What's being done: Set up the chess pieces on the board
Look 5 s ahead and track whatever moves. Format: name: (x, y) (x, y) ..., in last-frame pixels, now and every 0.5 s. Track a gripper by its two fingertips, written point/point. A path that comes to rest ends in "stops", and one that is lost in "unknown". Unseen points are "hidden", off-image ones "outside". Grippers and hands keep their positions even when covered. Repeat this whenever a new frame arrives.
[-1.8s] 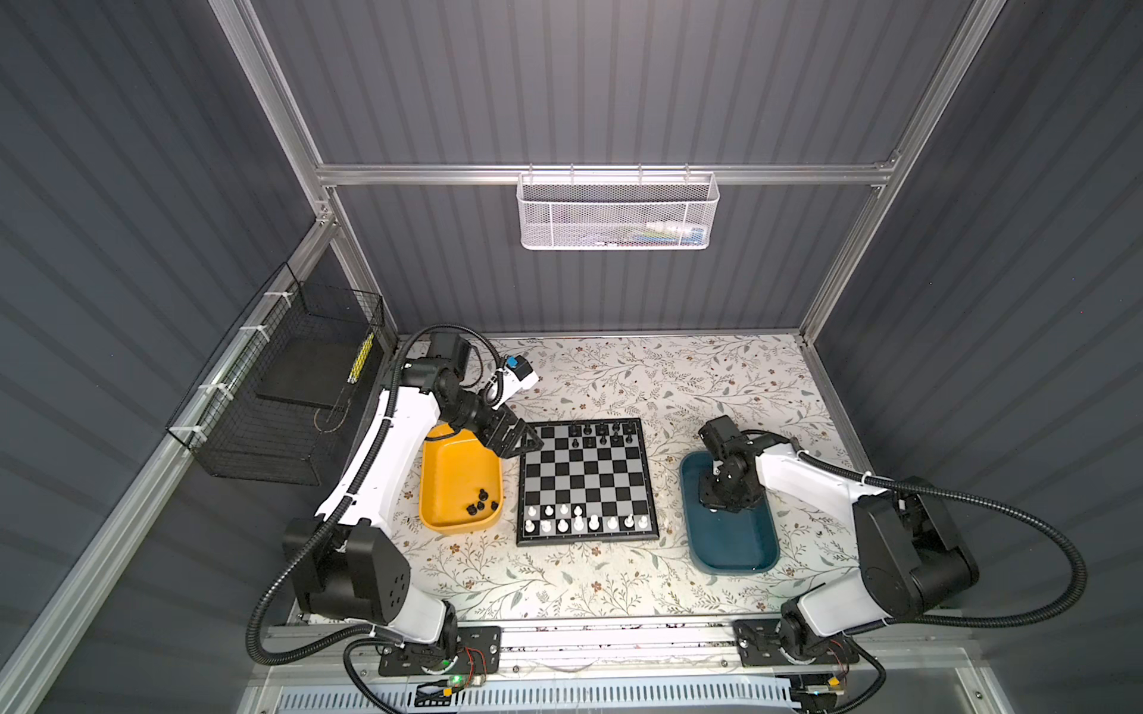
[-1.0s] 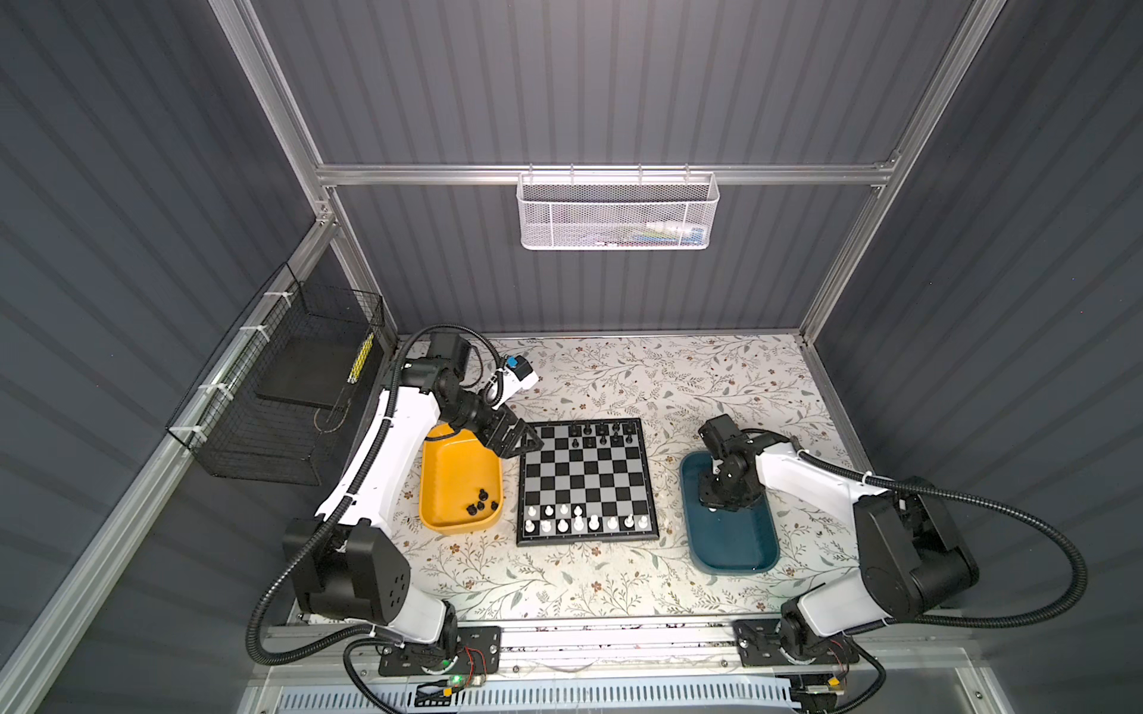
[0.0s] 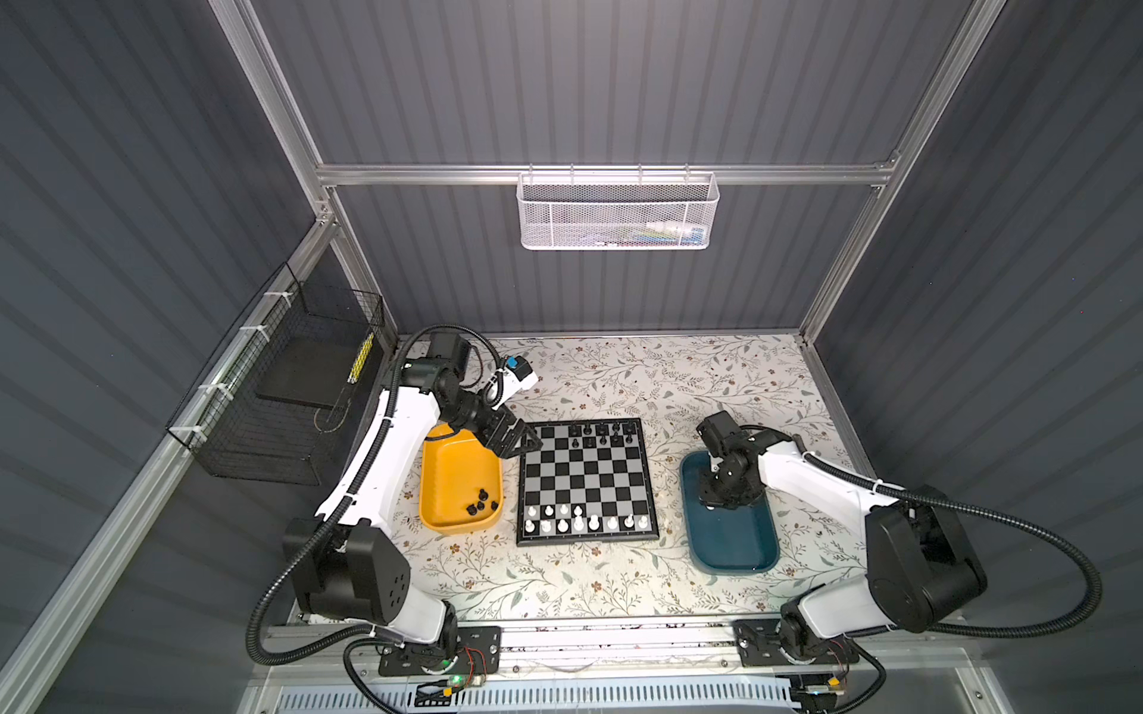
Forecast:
white pawn: (711, 505) hidden hidden hidden hidden hidden hidden (593, 507) stops
robot's right gripper: (708, 502)/(713, 502) (700, 483)/(705, 483) (667, 465)/(672, 464) (614, 477)/(619, 475) (598, 496)/(604, 494) (592, 502)/(597, 501) (590, 507)/(595, 505) (586, 505)/(593, 502) (585, 504)/(594, 501) (586, 493)/(596, 489) (650, 462)/(660, 461)

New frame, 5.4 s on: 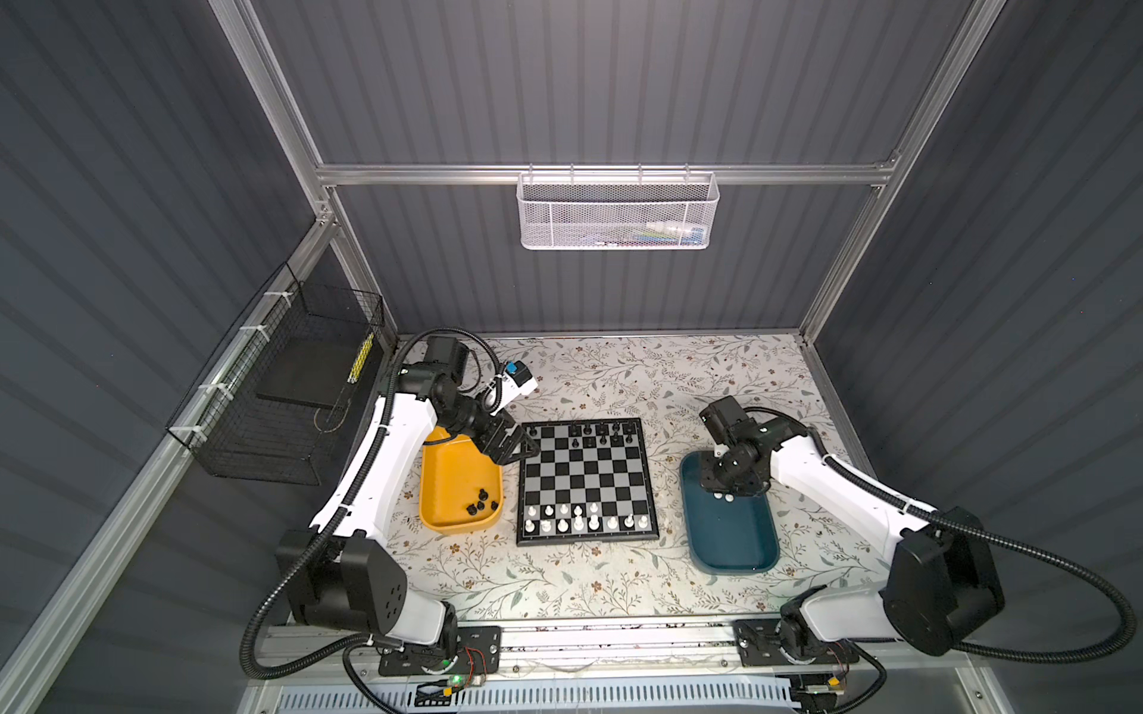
robot's right gripper: (708, 485)/(718, 486) (711, 479)/(720, 481) (705, 479)/(714, 480) (702, 482)/(710, 483) (702, 482)/(710, 483) (703, 481)/(707, 481) (705, 481)/(708, 481) (708, 484)/(711, 484) (705, 487)/(709, 487) (704, 488)/(708, 488) (675, 464)/(679, 464)

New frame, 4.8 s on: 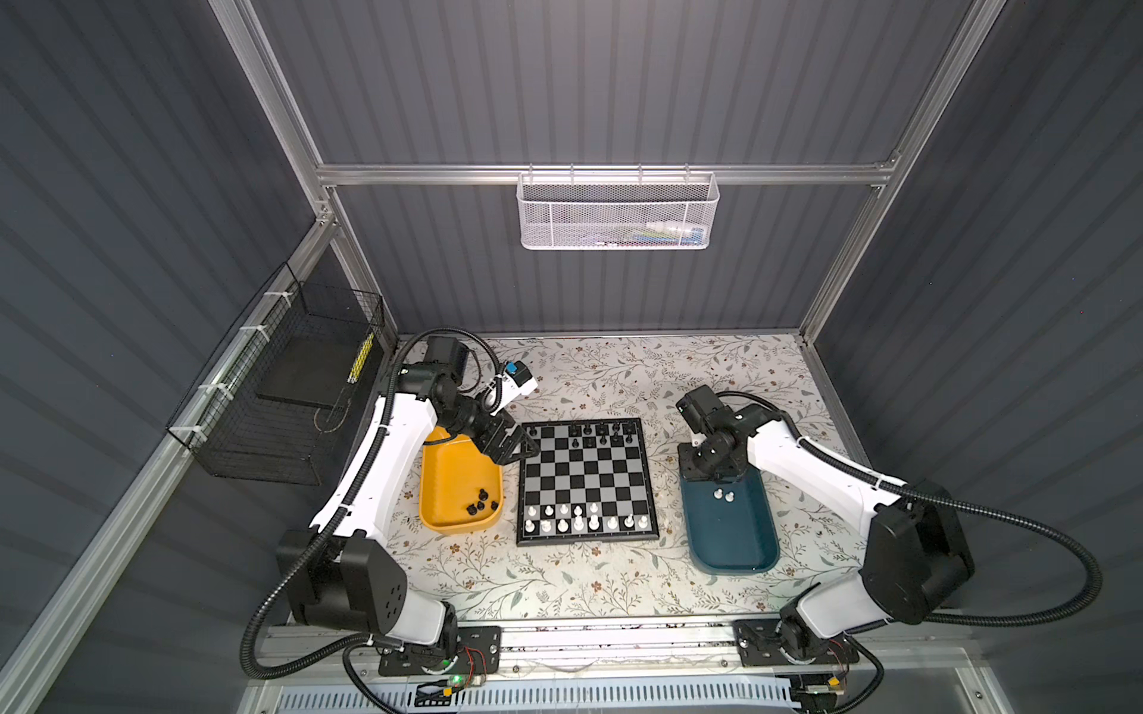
robot's right gripper: (691, 473)/(696, 472) (646, 469)/(650, 468) (618, 490)/(622, 489) (608, 500)/(612, 499) (603, 503)/(607, 502) (601, 505)/(606, 503) (602, 507)/(607, 505) (602, 506)/(610, 503) (598, 501)/(608, 497) (602, 490)/(611, 486) (675, 453)/(685, 452)

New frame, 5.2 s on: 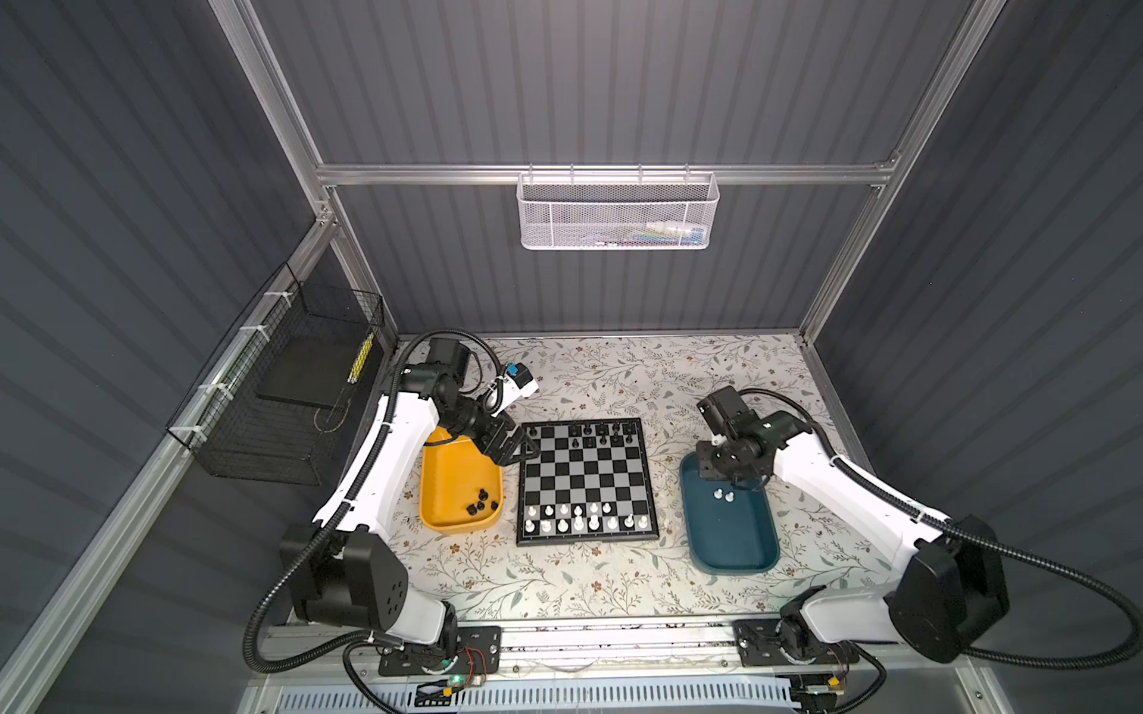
robot's right gripper: (706, 468)/(716, 469) (723, 483)/(734, 484) (718, 488)/(728, 489) (715, 490)/(725, 491) (714, 491)/(723, 492) (714, 490)/(721, 490) stops

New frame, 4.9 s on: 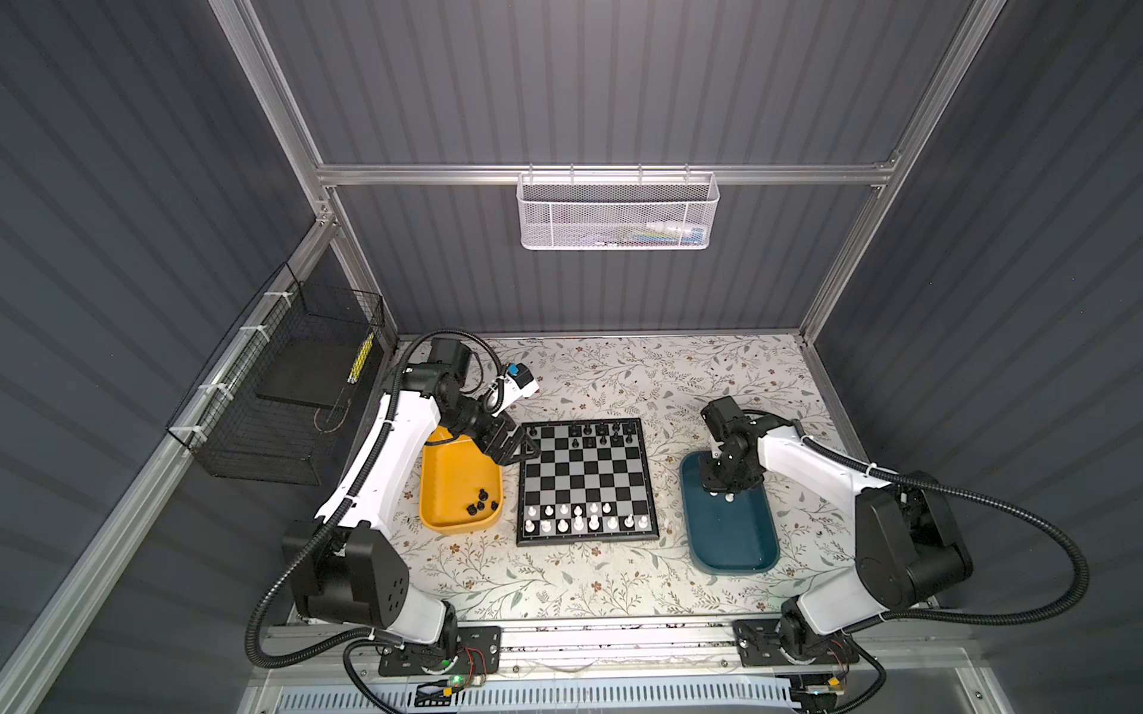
white pawn: (714, 493) hidden hidden hidden hidden (623, 505) stops
robot's right gripper: (712, 487)/(716, 487) (703, 475)/(708, 475) (656, 469)/(660, 468) (626, 491)/(630, 490) (619, 495)/(624, 494) (620, 502)/(625, 501) (618, 504)/(624, 502) (618, 504)/(627, 501) (614, 488)/(625, 484) (682, 468)/(692, 468) (721, 483)/(731, 485)

